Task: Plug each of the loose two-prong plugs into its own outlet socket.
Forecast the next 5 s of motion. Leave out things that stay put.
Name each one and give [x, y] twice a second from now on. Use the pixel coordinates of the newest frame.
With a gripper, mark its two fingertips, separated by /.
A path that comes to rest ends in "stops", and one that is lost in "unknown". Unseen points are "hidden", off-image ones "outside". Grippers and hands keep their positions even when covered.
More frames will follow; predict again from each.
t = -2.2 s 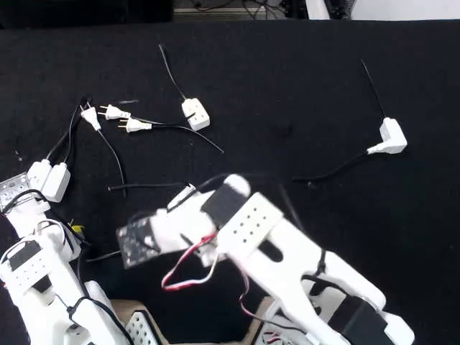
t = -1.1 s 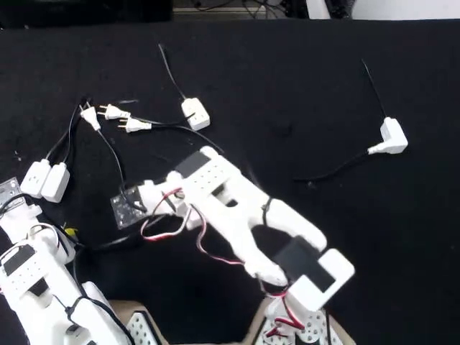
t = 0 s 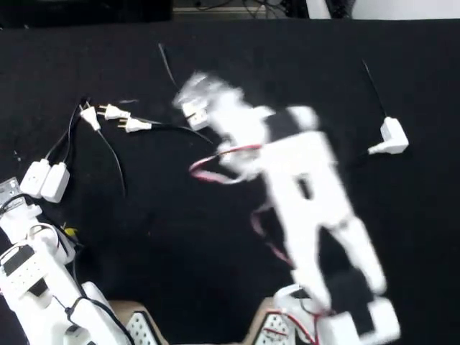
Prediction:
white outlet socket with black cord: hidden hidden [412, 115] [412, 116] [415, 124] [414, 129] [415, 141] [417, 146] [411, 135] [406, 127] [406, 127]
left gripper: [57, 242]/[75, 231] [84, 229]/[106, 222] [94, 227]/[116, 223] [98, 226]/[120, 223] stops
right gripper: [240, 157]/[259, 142] [365, 144]/[388, 142] [394, 126]/[417, 126] [405, 120]/[428, 120] [407, 128]/[429, 127] [406, 131]/[432, 135] [414, 137]/[440, 145] [423, 149]/[444, 158] [419, 140]/[438, 150] [419, 128]/[438, 138] [421, 118]/[441, 128]

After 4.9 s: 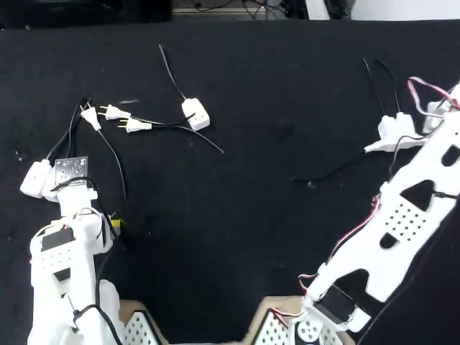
left gripper: [98, 226]/[120, 223] [98, 226]/[120, 223] [98, 226]/[120, 223] [98, 226]/[120, 223] [98, 226]/[120, 223] [95, 224]/[116, 220] [77, 214]/[99, 208] [58, 204]/[81, 196] [46, 195]/[71, 185] [41, 187]/[67, 178] [42, 183]/[70, 175]
right gripper: [427, 121]/[446, 130] [398, 109]/[419, 117] [322, 115]/[346, 116] [241, 149]/[264, 141] [215, 171]/[237, 160] [213, 179]/[235, 167] [208, 188]/[229, 175] [202, 197]/[223, 182] [204, 205]/[224, 190] [206, 210]/[226, 194] [206, 211]/[226, 196]

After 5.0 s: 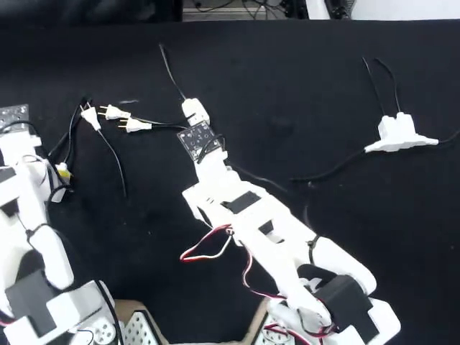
white outlet socket with black cord: [55, 183] [61, 183] [62, 190] hidden hidden [153, 207] [153, 207] [150, 205] [143, 202] [138, 201] [138, 201]
left gripper: [42, 183]/[70, 175] [50, 181]/[81, 172] [52, 183]/[75, 180] [85, 188]/[108, 189] [119, 193]/[142, 198] [132, 199]/[157, 206] [126, 199]/[153, 204] [124, 199]/[151, 204] [121, 201]/[146, 206] [111, 199]/[132, 200] [109, 194]/[121, 192]
right gripper: [206, 211]/[226, 196] [206, 211]/[226, 196] [206, 211]/[226, 196] [211, 207]/[232, 192] [216, 202]/[238, 188] [218, 200]/[240, 187] [218, 200]/[240, 187] [223, 197]/[245, 185] [229, 192]/[252, 181] stops

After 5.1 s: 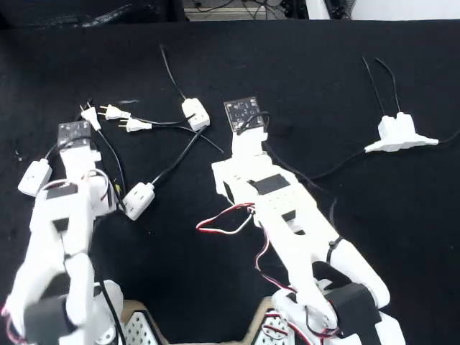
white outlet socket with black cord: [138, 201] [150, 208] [165, 216] [162, 216] [162, 216] [153, 212] [138, 211] [127, 216] [117, 224] [111, 228] [118, 229]
left gripper: [109, 193]/[119, 190] [126, 198]/[136, 198] [144, 209]/[153, 210] [141, 186]/[151, 186] [160, 179]/[176, 179] [154, 179]/[177, 177] [141, 178]/[162, 177] [128, 183]/[148, 181] [109, 191]/[135, 186] [90, 205]/[113, 199] [80, 225]/[102, 221]
right gripper: [229, 192]/[252, 181] [229, 192]/[252, 181] [229, 192]/[252, 181] [234, 190]/[257, 180] [244, 186]/[268, 179] [247, 185]/[272, 178] stops

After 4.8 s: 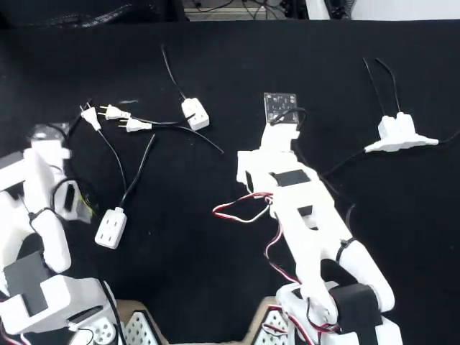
white outlet socket with black cord: [111, 228] [128, 231] [171, 229] [176, 227] [179, 226] [172, 230] [144, 248] [141, 261] [141, 261] [142, 260] [163, 239]
left gripper: [78, 217]/[92, 213] [84, 237]/[116, 232] [129, 234]/[155, 243] [137, 199]/[156, 202] [141, 174]/[157, 172] [135, 169]/[154, 165] [119, 183]/[136, 177] [107, 206]/[128, 197] [114, 252]/[125, 246] [121, 267]/[129, 261] [144, 247]/[154, 243]

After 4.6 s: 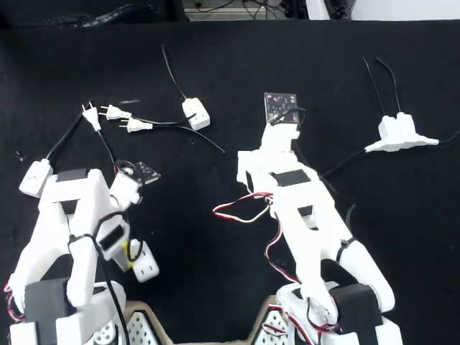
white outlet socket with black cord: [142, 260] [168, 233] [193, 206] [193, 206] [192, 207] [190, 208] [189, 211] [195, 221] [193, 212] [190, 198] [197, 200]
left gripper: [122, 269]/[130, 263] [149, 241]/[160, 238] [177, 213]/[189, 213] [145, 171]/[161, 167] [127, 176]/[149, 163] [111, 192]/[140, 170] [101, 206]/[128, 179] [95, 208]/[121, 180] [95, 208]/[121, 180] [97, 208]/[123, 180] [104, 208]/[133, 185]
right gripper: [247, 185]/[272, 178] [247, 185]/[272, 178] [247, 185]/[272, 178] [247, 185]/[272, 178] [243, 187]/[268, 179] [239, 189]/[262, 180] [203, 218]/[221, 201] [202, 230]/[216, 210] [202, 223]/[215, 202] [209, 210]/[224, 191] [220, 202]/[239, 186]

